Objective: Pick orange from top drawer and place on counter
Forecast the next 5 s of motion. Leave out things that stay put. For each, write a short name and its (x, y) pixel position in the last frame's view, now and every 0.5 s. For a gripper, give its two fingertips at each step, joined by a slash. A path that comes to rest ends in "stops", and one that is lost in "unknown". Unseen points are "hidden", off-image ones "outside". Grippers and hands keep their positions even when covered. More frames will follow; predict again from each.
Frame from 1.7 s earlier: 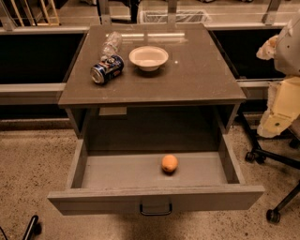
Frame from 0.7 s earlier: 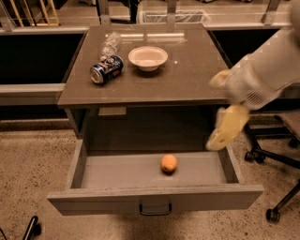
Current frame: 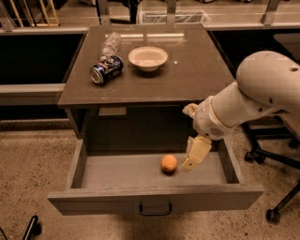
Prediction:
orange: (169, 163) (169, 163) (169, 163) (169, 163) (169, 164) (169, 165) (174, 151) (182, 132) (190, 114) (192, 110) (194, 105)
robot gripper: (181, 169)/(184, 111) (178, 174)/(178, 120) (171, 175)/(172, 134) (165, 177)/(165, 148) (162, 176)/(162, 155) (161, 175)/(161, 161) (165, 161)/(165, 149) (172, 141)/(171, 130) (179, 122)/(179, 112) (180, 118)/(180, 108) (182, 113)/(183, 103)

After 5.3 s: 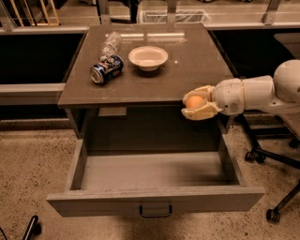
orange: (195, 104) (192, 105) (192, 105) (192, 104) (192, 104) (191, 103) (191, 94) (190, 80) (185, 67) (185, 68) (186, 73)
robot gripper: (182, 111)/(184, 101) (178, 109)/(182, 101) (178, 108)/(182, 100) (178, 108)/(183, 99) (178, 107)/(182, 98) (177, 107)/(182, 97) (177, 98)/(181, 88) (175, 84)/(180, 73) (170, 69)/(176, 60) (171, 69)/(178, 62) (172, 74)/(180, 67)

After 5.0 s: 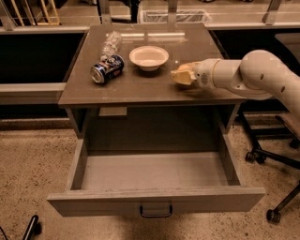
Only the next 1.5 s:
robot gripper: (172, 74)/(180, 67) (165, 81)/(193, 63) (171, 84)/(201, 56) (178, 84)/(205, 51)

